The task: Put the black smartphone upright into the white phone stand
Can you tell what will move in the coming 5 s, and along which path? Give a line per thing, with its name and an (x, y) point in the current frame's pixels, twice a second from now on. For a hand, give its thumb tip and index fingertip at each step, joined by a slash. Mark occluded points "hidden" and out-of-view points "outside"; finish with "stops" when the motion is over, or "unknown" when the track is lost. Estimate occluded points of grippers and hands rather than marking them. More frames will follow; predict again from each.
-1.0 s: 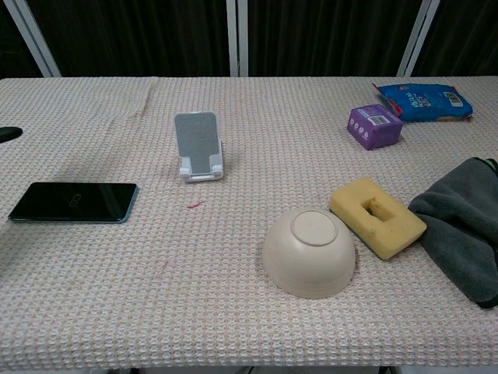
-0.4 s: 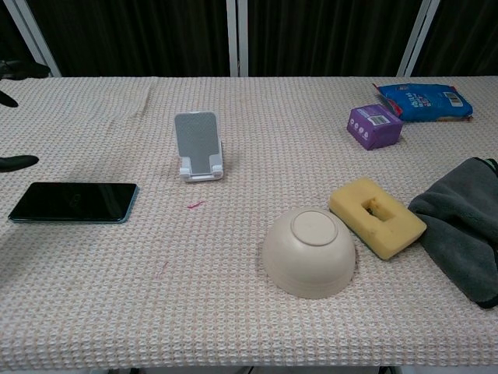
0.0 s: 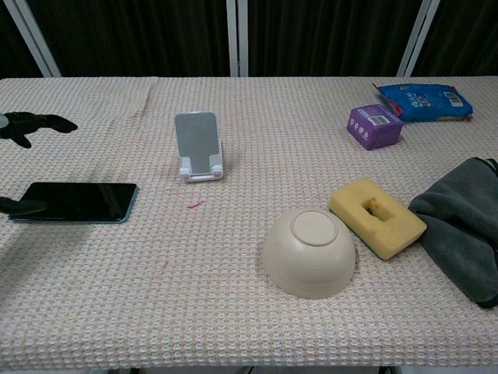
black smartphone: (75, 202) (75, 202) (75, 202) (75, 202) (71, 203) (73, 195) (71, 186) (59, 99) (126, 56) (176, 62) (195, 78)
silver five-fingered robot hand: (45, 206)/(76, 128) (65, 227)/(95, 165) (55, 227)/(82, 175) (58, 227)/(79, 182) (51, 223)/(81, 182) (52, 216)/(85, 174) (50, 207)/(83, 163) (31, 118)/(66, 65) (85, 58)/(142, 22) (141, 38)/(202, 19) (164, 41)/(223, 26)

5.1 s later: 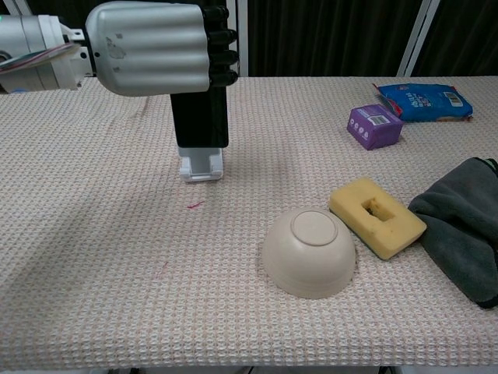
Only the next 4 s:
black smartphone: (198, 82) (205, 101) (200, 110) (197, 118) stops
silver five-fingered robot hand: (167, 43)/(226, 27) (176, 66)/(232, 45) (171, 76)/(228, 55) (169, 85)/(225, 64) (167, 86)/(223, 65) (165, 85)/(223, 60) (156, 77)/(220, 46) outside outside

